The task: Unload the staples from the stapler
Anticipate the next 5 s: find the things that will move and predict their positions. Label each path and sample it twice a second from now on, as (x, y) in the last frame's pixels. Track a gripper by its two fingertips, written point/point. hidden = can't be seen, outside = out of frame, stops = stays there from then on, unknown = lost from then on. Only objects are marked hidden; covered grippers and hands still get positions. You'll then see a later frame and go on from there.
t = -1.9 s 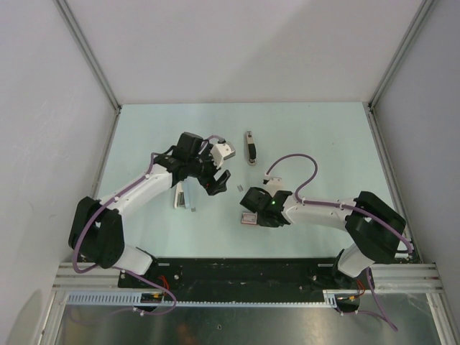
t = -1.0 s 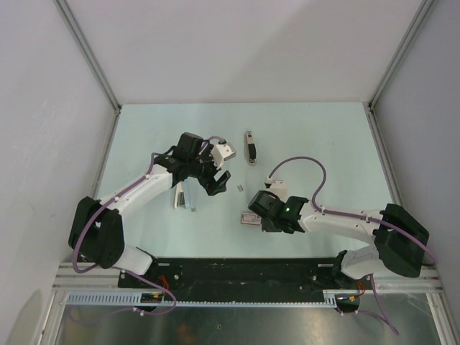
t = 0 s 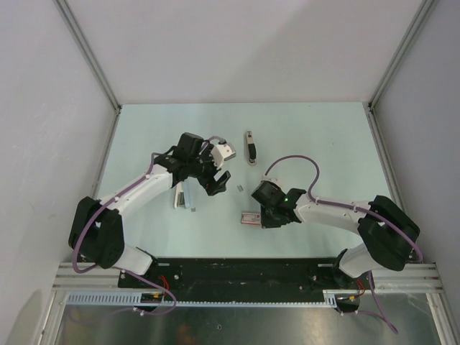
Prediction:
robot's left gripper: (215, 171)/(226, 189) (215, 171)/(226, 189) (215, 173)/(225, 191) (215, 173)/(225, 191) (216, 173)/(226, 191) (216, 174)/(225, 192) (216, 174)/(225, 193) (215, 174)/(225, 193) (216, 174)/(226, 194) (229, 173)/(234, 186) (237, 175)/(231, 195)
robot's right gripper: (265, 226)/(265, 226) (264, 224)/(264, 224) (262, 222)/(262, 222) (265, 217)/(265, 217) (263, 228)/(263, 228) (266, 227)/(266, 227) (265, 223)/(265, 223) (264, 219)/(264, 219) (255, 202)/(260, 201) (256, 185)/(266, 184) (272, 193)/(280, 193)

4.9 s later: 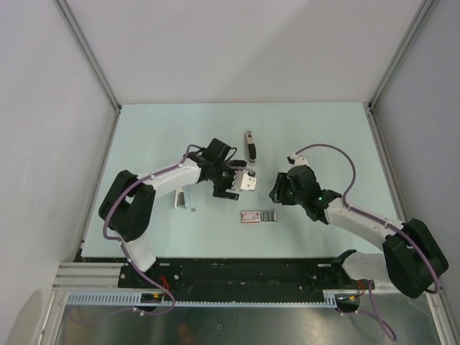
small grey staple strip: hidden hidden hidden hidden hidden hidden (256, 128) (260, 132) (263, 138) (264, 142) (264, 142)
robot's left gripper: (236, 174)/(231, 195) (245, 175)/(235, 193) (246, 184)/(238, 194) (244, 188)/(240, 194) (244, 189)/(243, 192) (246, 191)/(246, 191) (261, 113)/(261, 113) (265, 126)/(265, 126) (266, 132)/(266, 132) (267, 136)/(267, 136) (267, 136)/(267, 135)
robot's right gripper: (271, 194)/(279, 195) (275, 191)/(280, 192) (274, 191)/(277, 191) (274, 192)/(277, 193) (274, 193)/(276, 193) (273, 189)/(276, 189) (275, 165)/(282, 164) (271, 145)/(276, 143) (266, 144)/(269, 142) (264, 143)/(267, 142) (264, 142)/(266, 141)

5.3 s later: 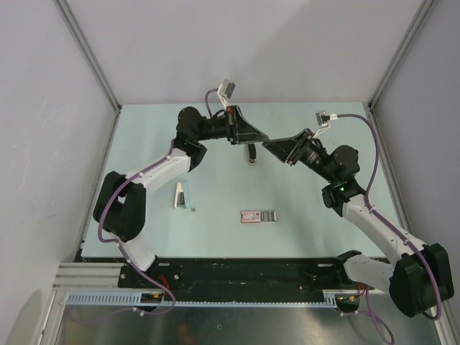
small grey staple strip: (266, 143) (266, 143) (266, 159) hidden hidden hidden hidden hidden hidden hidden hidden
robot's left gripper: (268, 137)/(268, 137) (268, 138)/(268, 138) (262, 140)/(262, 140) (234, 151)/(247, 159) (216, 164)/(230, 178) (216, 166)/(230, 180) (217, 167)/(230, 180) stops
robot's right gripper: (264, 142)/(266, 141) (265, 141)/(266, 141) (267, 153)/(267, 153) (267, 196)/(267, 196) (271, 212)/(271, 212) (272, 215)/(272, 215) (271, 217)/(271, 217) (272, 217)/(272, 217) (270, 218)/(274, 217) (270, 218)/(274, 217) (275, 209)/(275, 209)

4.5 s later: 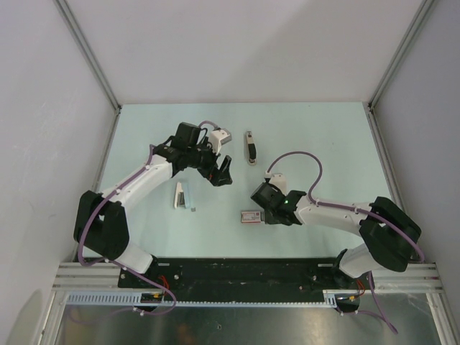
robot's right gripper: (270, 218)/(274, 217) (275, 210)/(275, 210) (273, 216)/(273, 216) (271, 217)/(271, 217) (272, 215)/(272, 215) (273, 219)/(273, 219) (272, 220)/(272, 220) (270, 211)/(270, 211) (270, 230)/(270, 230) (271, 226)/(271, 226) (274, 221)/(274, 221)

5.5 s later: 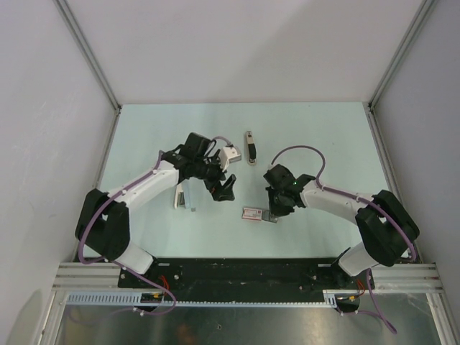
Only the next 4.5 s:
robot's left gripper: (226, 181)/(234, 198) (225, 194)/(231, 212) (233, 197)/(235, 213) (238, 199)/(240, 214) (240, 201)/(241, 216) (241, 201)/(243, 216) (241, 201)/(243, 216) (241, 201)/(243, 216) (240, 201)/(242, 216) (231, 188)/(236, 208)
robot's right gripper: (273, 216)/(273, 216) (282, 213)/(284, 213) (280, 216)/(281, 217) (278, 216)/(279, 216) (278, 216)/(279, 217) (275, 216)/(275, 216) (266, 215)/(266, 215) (261, 216)/(261, 216) (260, 216)/(263, 219) (263, 208)/(278, 217)

